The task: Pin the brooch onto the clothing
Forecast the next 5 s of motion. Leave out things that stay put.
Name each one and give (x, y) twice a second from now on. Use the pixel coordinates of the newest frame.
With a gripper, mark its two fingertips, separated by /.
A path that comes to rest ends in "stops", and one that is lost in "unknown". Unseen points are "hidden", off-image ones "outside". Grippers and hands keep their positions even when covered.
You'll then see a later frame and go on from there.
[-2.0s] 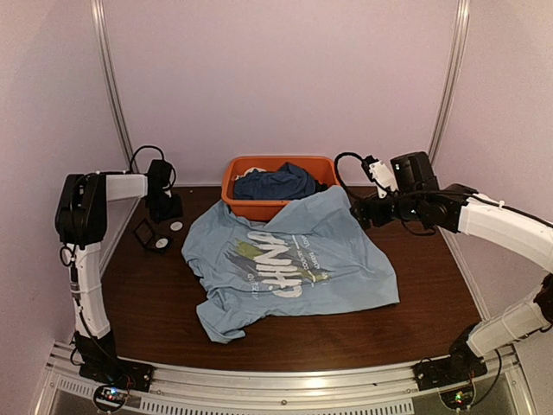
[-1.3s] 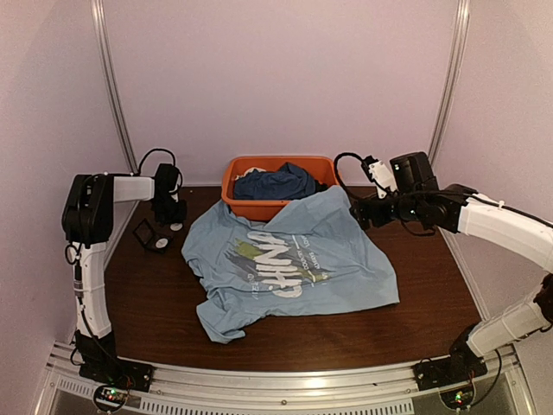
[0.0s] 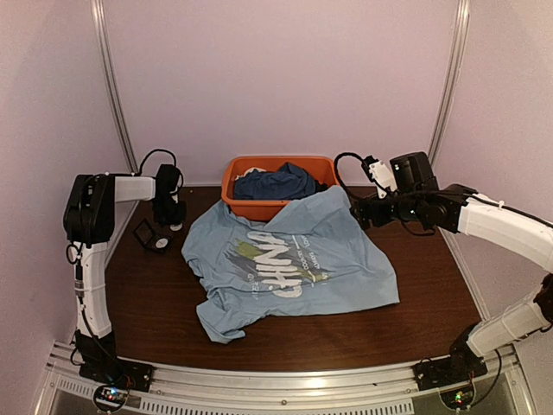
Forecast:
round white brooch: (176, 226) (176, 226) (176, 226) (174, 225) (174, 227) (175, 228) (175, 228) (172, 227) (173, 227) (175, 222) (184, 211)
robot's left gripper: (175, 223)/(179, 223) (172, 215)/(181, 216) (171, 214)/(179, 214) (170, 226)/(184, 223) (172, 229)/(186, 224) (170, 222)/(182, 217) (169, 221)/(177, 219) (172, 224)/(177, 223) (174, 224)/(175, 223) (174, 223)/(174, 223) (179, 206)/(180, 206)

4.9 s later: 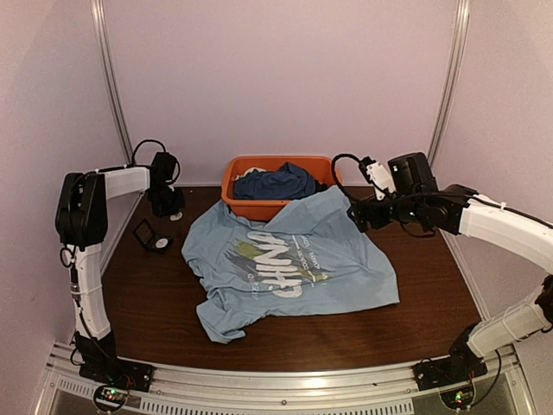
round white brooch: (176, 216) (207, 196) (281, 225) (309, 243) (322, 252) (326, 255) (328, 259) (332, 260) (333, 254) stops
robot's left gripper: (177, 213)/(177, 213) (204, 193)/(205, 192) (282, 221)/(282, 221) (317, 239)/(318, 239) (326, 248)/(327, 248) (330, 249)/(330, 249) (331, 256)/(331, 256) (335, 256)/(335, 256) (336, 251)/(336, 251) (337, 247)/(337, 247) (336, 245)/(336, 245)
robot's right gripper: (348, 213)/(378, 200) (333, 224)/(358, 205) (328, 239)/(345, 211) (335, 260)/(343, 218) (332, 272)/(334, 229) (331, 275)/(331, 231) (335, 274)/(332, 230) (333, 273)/(331, 229) (334, 272)/(329, 227) (334, 266)/(329, 232) (332, 268)/(326, 239)

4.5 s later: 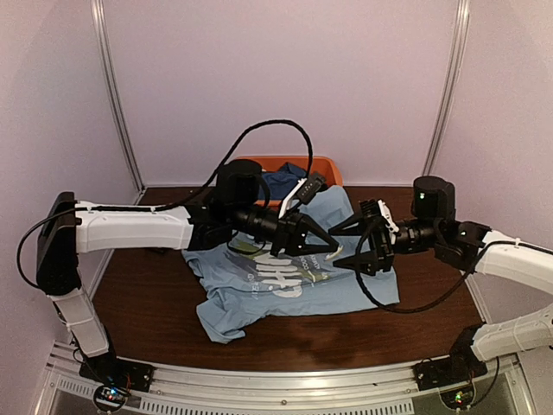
round white brooch: (334, 252) (334, 252) (334, 251) (334, 249) (330, 246) (330, 246) (330, 246) (331, 243) (329, 240) (331, 235) hidden
robot's left gripper: (336, 247)/(336, 247) (336, 245)/(336, 245) (336, 246)/(336, 246) (337, 245)/(337, 245) (333, 239)/(333, 239) (333, 239)/(333, 239) (333, 239)/(333, 239) (334, 238)/(334, 238) (333, 235)/(333, 236) (313, 213)/(316, 216) (298, 221)/(315, 214)
robot's right gripper: (333, 263)/(329, 233) (332, 268)/(326, 240) (331, 269)/(325, 241) (329, 271)/(322, 235) (323, 261)/(321, 239) (326, 258)/(323, 235) (327, 260)/(322, 237) (329, 265)/(324, 235) (325, 251)/(325, 251) (328, 246)/(328, 246) (353, 225)/(353, 225)

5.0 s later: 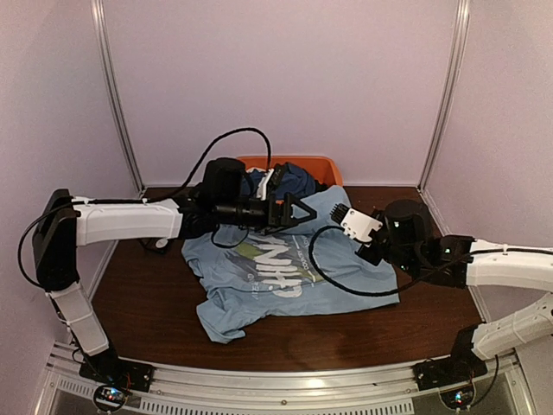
round white brooch: hidden (359, 213) (349, 229) (338, 234) (334, 233) (330, 233) (329, 233) (329, 233) (331, 231) (329, 225) (309, 214)
robot's left gripper: (297, 222)/(315, 215) (291, 222)/(312, 214) (294, 219)/(312, 211) (302, 234)/(318, 226) (314, 231)/(328, 223) (321, 232)/(331, 226) (324, 232)/(330, 228) (324, 234)/(327, 231) (325, 231)/(326, 230) (324, 219)/(325, 219) (301, 197)/(301, 197)
robot's right gripper: (354, 224)/(354, 224) (367, 211)/(367, 211) (354, 231)/(354, 231) (348, 229)/(348, 229) (343, 226)/(343, 226) (339, 227)/(339, 227) (338, 226)/(338, 226) (339, 226)/(339, 226) (338, 226)/(338, 225) (341, 234)/(350, 203) (353, 199)/(393, 175)

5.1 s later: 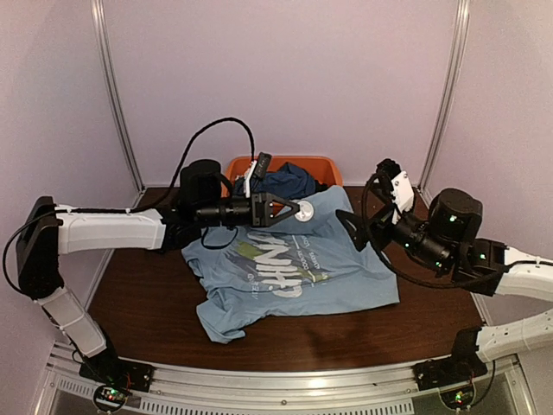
round white brooch: (303, 211) (299, 222) stops
robot's left gripper: (298, 208)/(298, 208) (293, 220)/(293, 220) stops
robot's right gripper: (337, 211)/(369, 186) (329, 203)/(336, 203) (321, 213)/(322, 213) (307, 217)/(309, 218) (303, 213)/(305, 213) (303, 214)/(303, 214) (301, 217)/(301, 217) stops

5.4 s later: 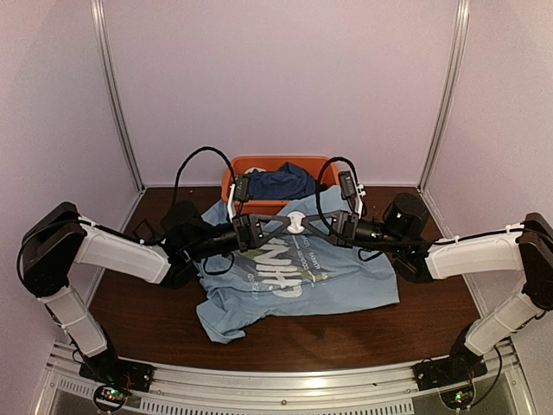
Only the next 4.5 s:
round white brooch: (296, 222) (296, 222) (296, 221) (300, 237) (305, 247) (308, 253) (309, 257) (310, 258) stops
robot's left gripper: (289, 221)/(289, 221) (289, 221)/(289, 221) (289, 220)/(289, 220) (284, 223)/(288, 224) (288, 217)/(304, 233) (287, 231)/(303, 258) (292, 242)/(302, 261) (300, 247)/(307, 260) (307, 256)/(309, 261) (303, 249)/(311, 263)
robot's right gripper: (303, 219)/(303, 220) (303, 217)/(303, 218) (303, 216)/(303, 216) (306, 233)/(306, 233) (310, 244)/(310, 244) (314, 247)/(314, 247) (314, 252)/(314, 252) stops

